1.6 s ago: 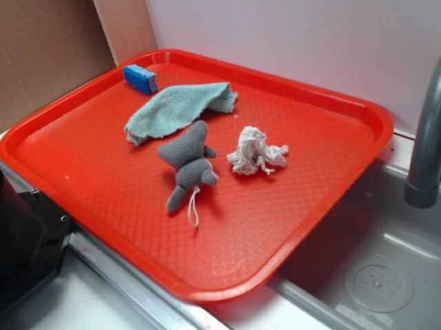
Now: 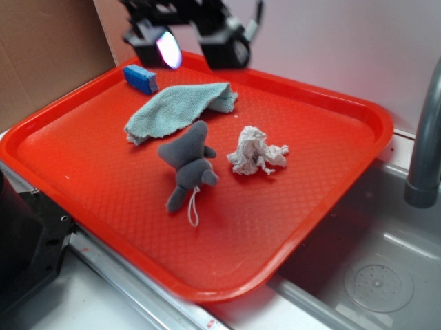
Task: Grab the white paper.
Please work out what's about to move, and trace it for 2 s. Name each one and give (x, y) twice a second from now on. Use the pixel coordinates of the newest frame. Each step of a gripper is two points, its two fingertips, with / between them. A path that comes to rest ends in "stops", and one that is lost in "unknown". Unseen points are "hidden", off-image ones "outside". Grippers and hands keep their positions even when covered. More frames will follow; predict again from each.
crumpled white paper: (256, 151) (256, 152) (256, 153) (226, 112) (178, 43)
robot's right gripper: (175, 70)/(229, 68) (229, 123)/(281, 131) (250, 151)/(293, 163) (250, 151)/(271, 158) (189, 54)/(206, 58)

